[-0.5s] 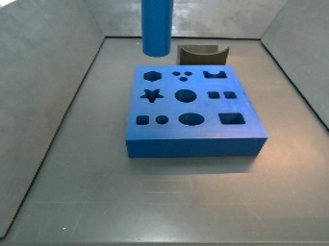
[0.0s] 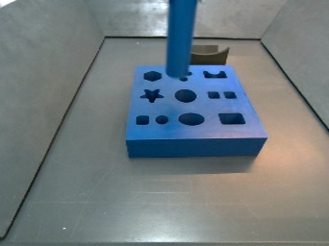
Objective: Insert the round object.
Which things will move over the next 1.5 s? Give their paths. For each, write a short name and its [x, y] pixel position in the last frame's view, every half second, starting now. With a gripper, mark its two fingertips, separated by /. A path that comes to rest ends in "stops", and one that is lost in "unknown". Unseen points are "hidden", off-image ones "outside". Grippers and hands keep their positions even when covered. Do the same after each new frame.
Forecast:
blue cylindrical peg: [181, 28] [188, 50] [192, 67] [191, 78]
robot gripper: [168, 2]/[200, 2] [174, 32]/[206, 32] [180, 50]/[210, 50] [179, 61]/[208, 62]

